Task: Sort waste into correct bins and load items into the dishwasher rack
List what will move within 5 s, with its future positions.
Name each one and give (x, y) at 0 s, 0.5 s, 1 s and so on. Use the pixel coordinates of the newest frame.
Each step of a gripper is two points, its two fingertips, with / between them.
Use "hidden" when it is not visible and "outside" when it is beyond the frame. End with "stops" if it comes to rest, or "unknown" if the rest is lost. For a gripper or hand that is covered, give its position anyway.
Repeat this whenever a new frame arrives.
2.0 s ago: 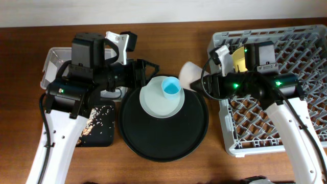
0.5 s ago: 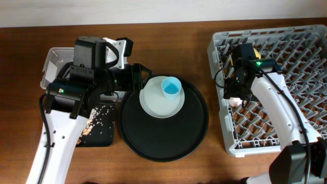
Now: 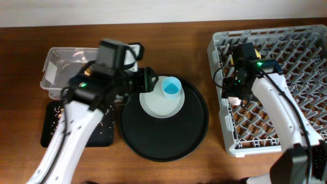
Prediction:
blue cup: (171, 88) (171, 88) (172, 89) (176, 84) (188, 81) (189, 87) (193, 87) (195, 86) (195, 84) (196, 82) (231, 100)
robot's left gripper: (143, 77)/(158, 77) (153, 84)/(163, 83) (163, 89)/(165, 89) (165, 81)/(165, 81) (180, 80)/(180, 80) (182, 84)/(182, 84) (186, 84)/(186, 84) (189, 84)/(189, 86) (187, 87)/(188, 88) (185, 87)/(187, 88) (164, 80)/(173, 83)
robot's right gripper: (228, 94)/(249, 96) (239, 94)/(267, 97) (236, 97)/(263, 99) (229, 99)/(256, 99) (198, 109)/(210, 89) (197, 107)/(202, 84) (194, 101)/(197, 84) (195, 98)/(198, 85) (195, 94)/(200, 82) (197, 90)/(201, 79) (231, 103)/(242, 104)

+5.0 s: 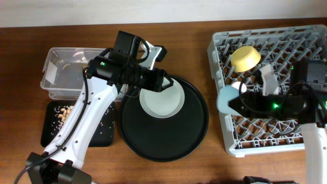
blue cup: (231, 100) (251, 118) (246, 120) (241, 124) (241, 124) hidden hidden hidden hidden (241, 124) (241, 124)
pale grey plate: (162, 97) (162, 97) (162, 97) (162, 97) (162, 97) (162, 97) (161, 97) (160, 97) (159, 98) (189, 64) hidden
robot's left gripper: (164, 80)/(173, 83) (155, 78)/(166, 79) (155, 78)/(166, 79) (138, 71)/(153, 70) (98, 65)/(123, 60) stops
robot's right gripper: (231, 103)/(242, 104) (247, 117)/(261, 121) (238, 116)/(259, 123) (229, 102)/(253, 109) (167, 108)/(186, 98) (168, 96)/(175, 93) (176, 93)/(184, 90) (179, 94)/(188, 92) (180, 94)/(180, 94) (220, 57)/(220, 57) (297, 66)/(297, 66)

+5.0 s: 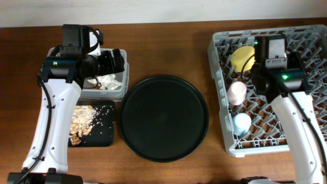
pale grey plate: hidden (262, 86) (268, 87) (268, 93) stops
robot's right gripper: (297, 66)/(297, 66) (287, 68)/(287, 68) (287, 67)/(287, 67) (271, 70)/(282, 65) (227, 64)/(252, 55) (217, 64)/(240, 56) (225, 59)/(252, 48) (271, 126)/(323, 113) (236, 112)/(271, 102) (228, 110)/(256, 103) (225, 114)/(251, 110)

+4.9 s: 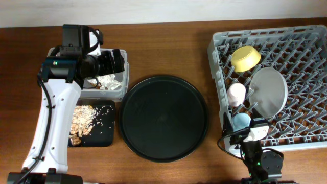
robot's left gripper: (97, 65)/(123, 60) (97, 65)/(123, 60) (97, 65)/(123, 60) (74, 65)/(107, 60) (53, 121)/(89, 118) (77, 108)/(105, 104) (78, 113)/(105, 108) (76, 117)/(102, 111) (78, 121)/(103, 114) stops

